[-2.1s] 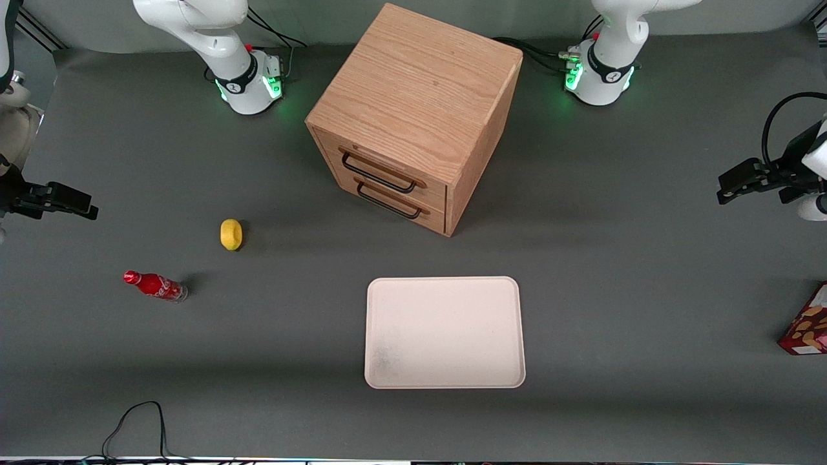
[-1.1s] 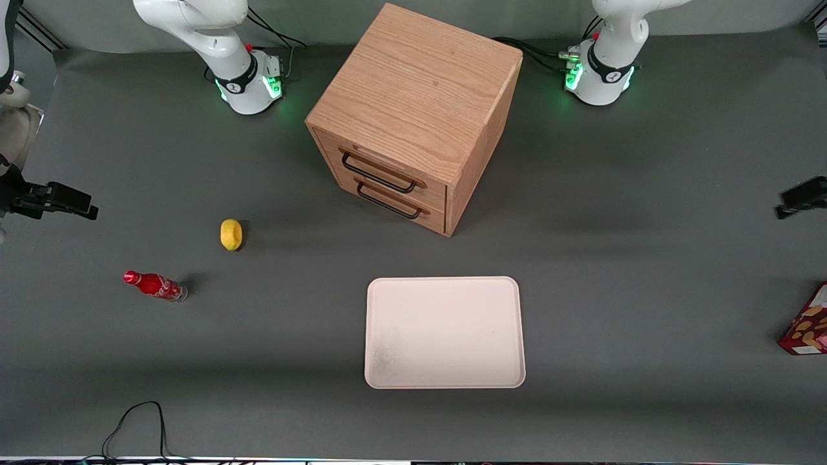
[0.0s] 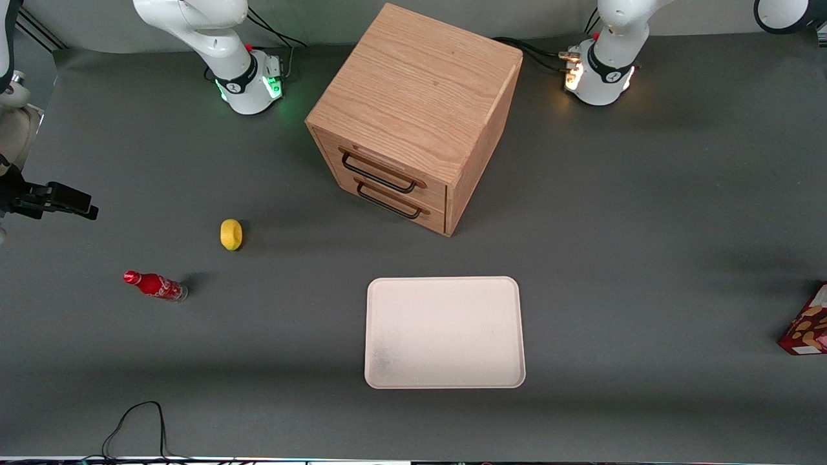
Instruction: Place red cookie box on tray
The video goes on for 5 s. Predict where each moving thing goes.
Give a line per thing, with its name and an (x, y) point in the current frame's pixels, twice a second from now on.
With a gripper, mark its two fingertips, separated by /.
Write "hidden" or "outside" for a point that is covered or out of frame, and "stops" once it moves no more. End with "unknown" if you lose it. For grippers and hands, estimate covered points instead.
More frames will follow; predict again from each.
red cookie box: (814, 323) (814, 323) (814, 323) (814, 323) (814, 323) (814, 324) (816, 325) (824, 322) hidden hidden (795, 235)
gripper: outside outside outside outside (823, 294)/outside outside outside outside outside outside outside

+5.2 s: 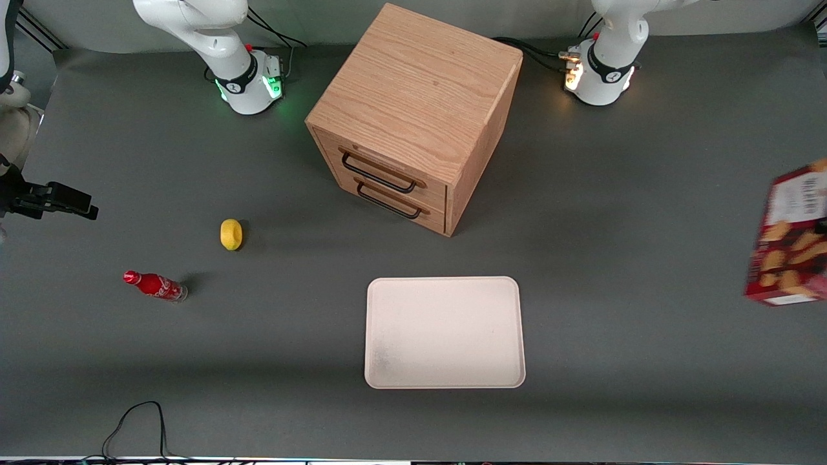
red cookie box: (795, 235) (695, 251) (595, 267) (512, 284) (506, 303) (500, 317) stops
gripper: (816, 229)/(818, 229) (619, 237)/(620, 237) (527, 241)/(528, 241) (512, 280)/(513, 280) (509, 301)/(509, 301) (501, 313)/(502, 313) (503, 316)/(504, 316) (502, 317)/(509, 317) (489, 319)/(524, 314) (512, 302)/(556, 294) (578, 254)/(629, 239)

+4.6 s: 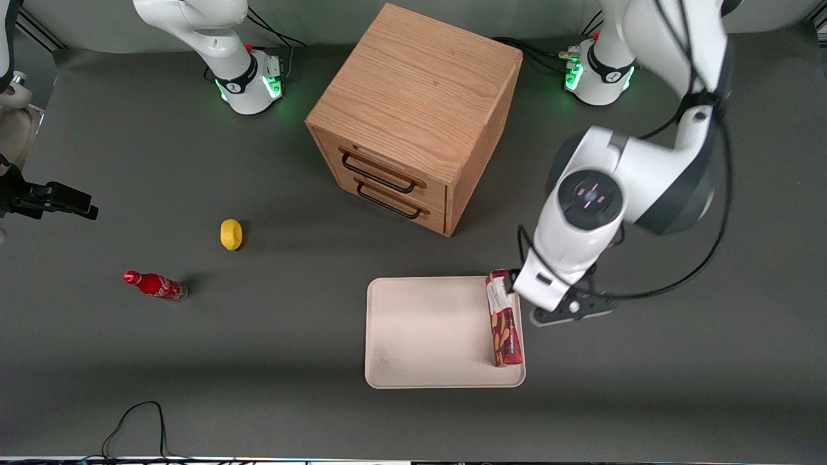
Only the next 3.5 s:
gripper: (519, 293)/(564, 284) (597, 247)/(650, 233) (690, 221)/(746, 213) (718, 214)/(775, 209) (714, 200)/(771, 196) (707, 199)/(763, 195) (705, 198)/(760, 195) unknown

